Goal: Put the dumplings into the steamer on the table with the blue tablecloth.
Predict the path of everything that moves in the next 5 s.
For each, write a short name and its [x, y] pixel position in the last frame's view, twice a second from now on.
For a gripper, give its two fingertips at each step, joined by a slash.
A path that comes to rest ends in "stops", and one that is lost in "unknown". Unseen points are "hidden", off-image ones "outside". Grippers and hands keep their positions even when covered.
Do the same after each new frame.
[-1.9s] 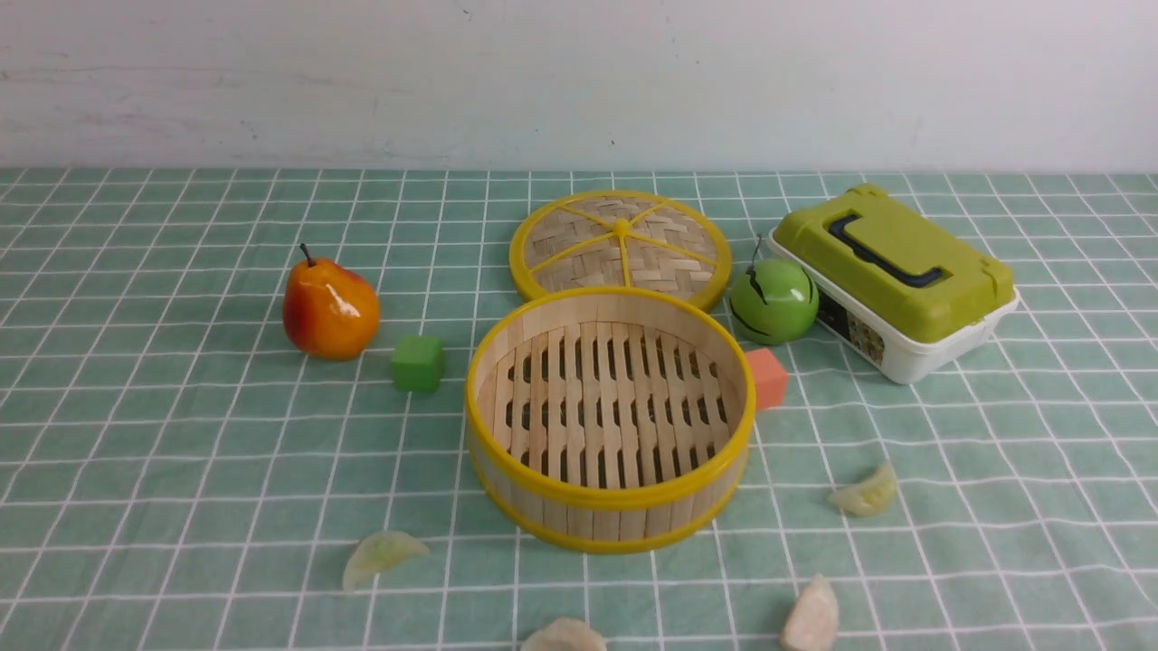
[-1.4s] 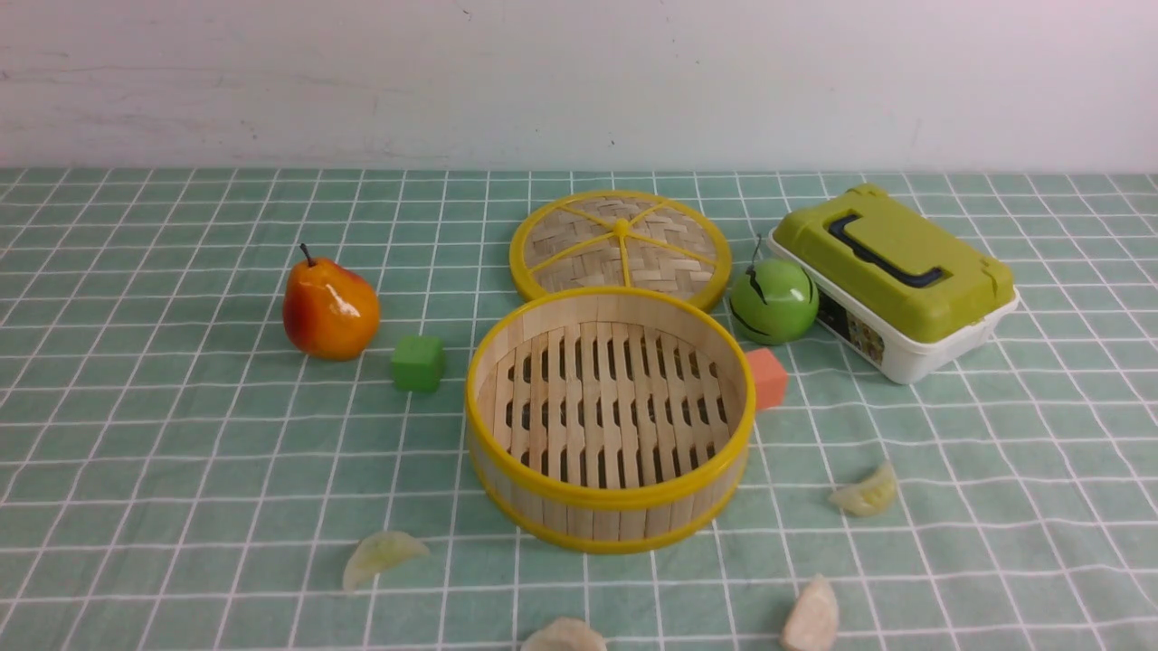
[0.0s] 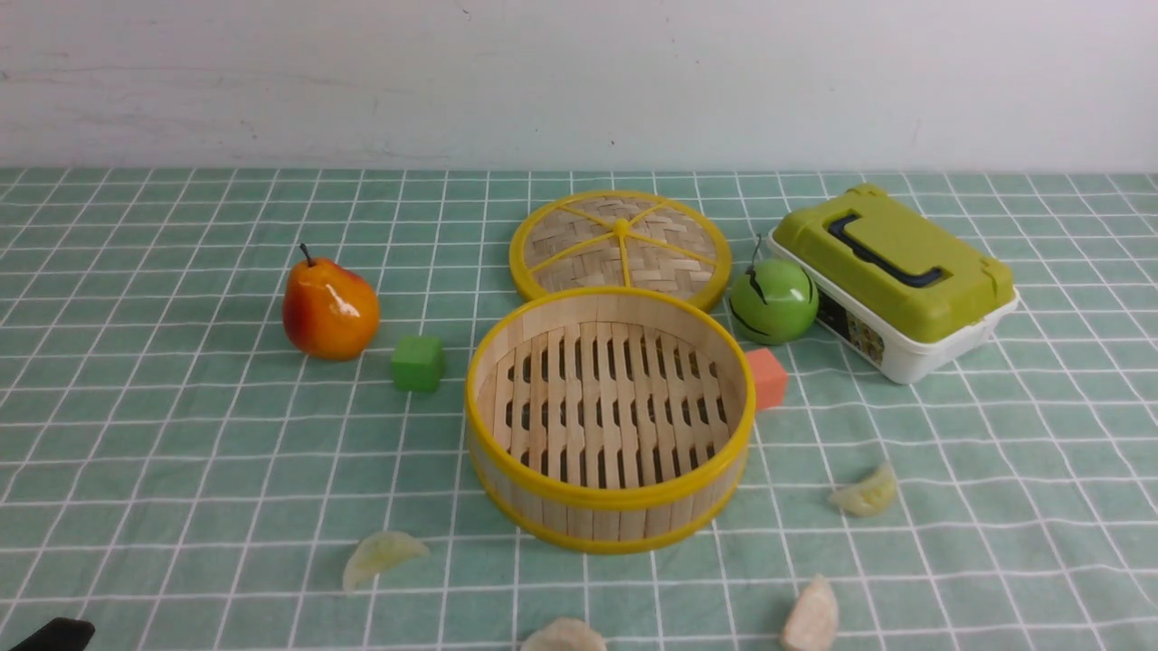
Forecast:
pale green dumpling: [382, 557] [382, 557] [382, 557] [382, 557] [400, 505] [451, 447] [610, 380] [664, 377] [669, 380] hidden [669, 380]
robot's left gripper: outside/[90, 639] [86, 594]/[90, 590] [144, 563]/[144, 563] [301, 522]/[371, 552] [379, 539]/[428, 564] [453, 372]/[453, 372] [646, 343]/[646, 343] [656, 334]/[682, 342] [600, 250]/[675, 275] [551, 537]/[598, 604] [587, 588]/outside
robot's right gripper: outside outside [1075, 585]/[1075, 585] [963, 620]/[964, 619] [966, 620]/[968, 618] [953, 599]/[955, 597] [951, 596]/[954, 593] [952, 600]/[957, 596] [962, 603]/[969, 597] [1148, 574]/[1156, 563] [1127, 606]/[1138, 594]

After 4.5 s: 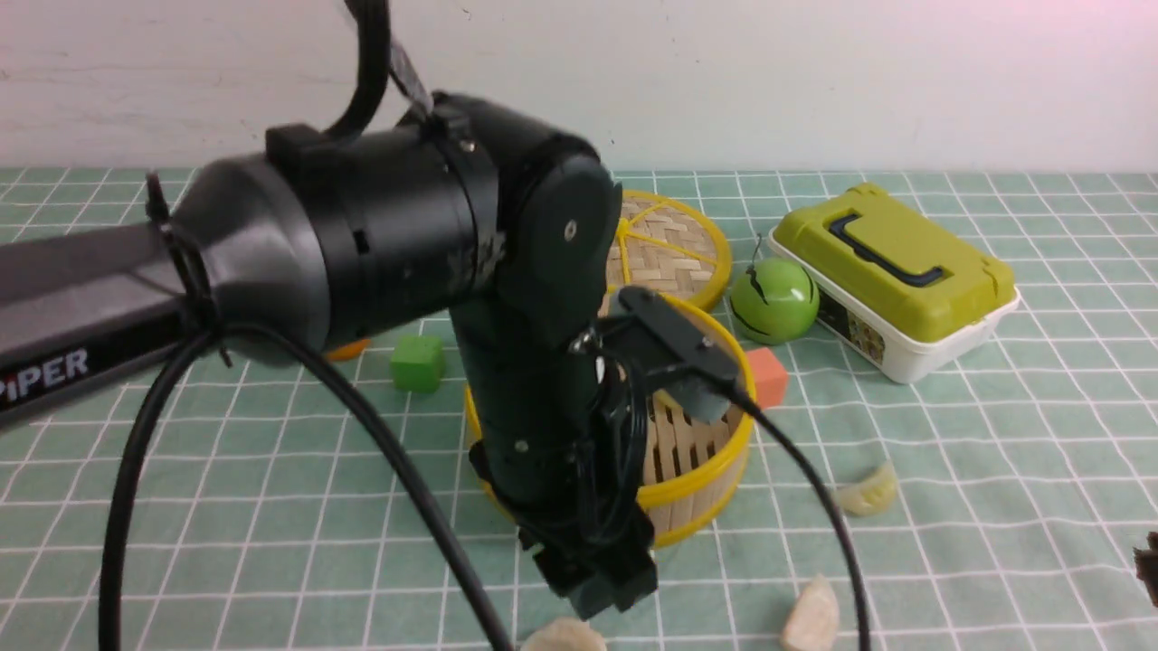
white dumpling: [565, 638] [565, 638] [565, 631] [571, 565] [588, 379] [562, 374] stops
robot's left gripper: [551, 537]/[598, 604] [587, 588]/outside [571, 635]/outside [597, 515]/[620, 538] [595, 338]/[622, 344] [543, 368]/[590, 376] [574, 120]/[600, 123] [333, 311]/[333, 311] [240, 507]/[240, 507] [230, 514]/[230, 514] [76, 557]/[76, 557]
robot's right gripper: [1148, 574]/[1156, 563] [1127, 606]/[1138, 594] [1125, 600]/[1137, 588] [1122, 583]/[1135, 570] [1067, 598]/[1080, 585] [1060, 613]/[1073, 601] [1002, 589]/[1005, 587] [823, 601]/[858, 590] [753, 642]/[840, 634] [769, 634]/[816, 629] [670, 391]/[712, 380]

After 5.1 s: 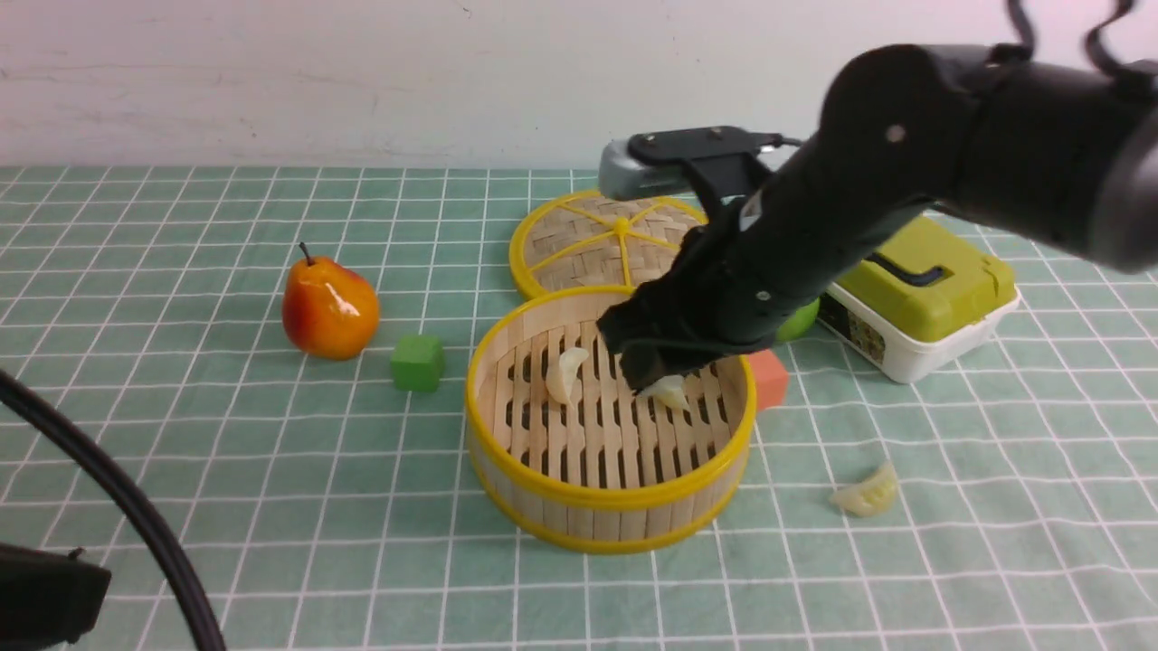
pale green dumpling: [867, 492] [867, 492] [867, 492] [867, 492] [867, 492] [854, 462] [773, 410] [674, 410] [659, 435] stops
robot's left gripper: [83, 590]/[83, 590] [94, 626]/[94, 626] [91, 630]/[93, 632] [94, 622]/[99, 625] [98, 611]/[106, 615] [98, 611]/[106, 615] [105, 593]/[116, 597] [102, 596]/[116, 602] [97, 613]/[113, 621] outside outside
robot's right gripper: [630, 375]/[670, 365] [562, 454]/[597, 438] [588, 428]/[658, 394] [839, 476]/[915, 458] [836, 474]/[908, 488] [852, 496]/[882, 501] [715, 366]/[743, 357] [646, 435]/[672, 427] [638, 446]/[695, 426] [720, 307]/[739, 301] [928, 273]/[929, 273]

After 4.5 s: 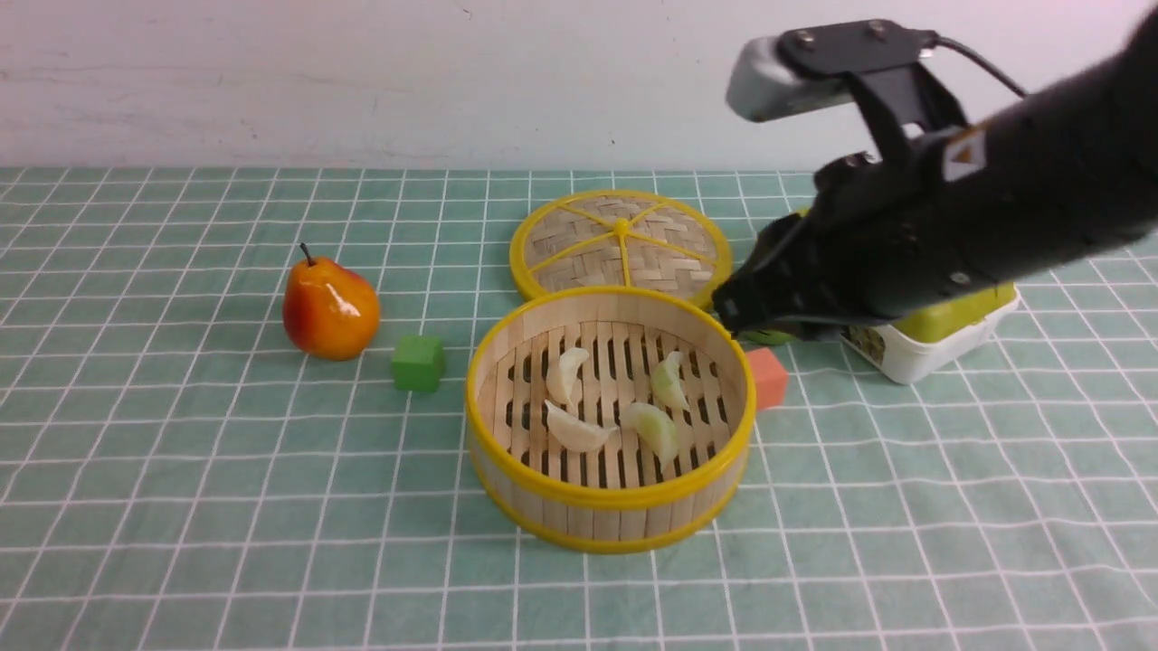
robot's right gripper: [720, 307]/[739, 301] [928, 273]/[929, 273] [1008, 236]/[1009, 235] [1003, 309]/[1006, 307] outside outside stops

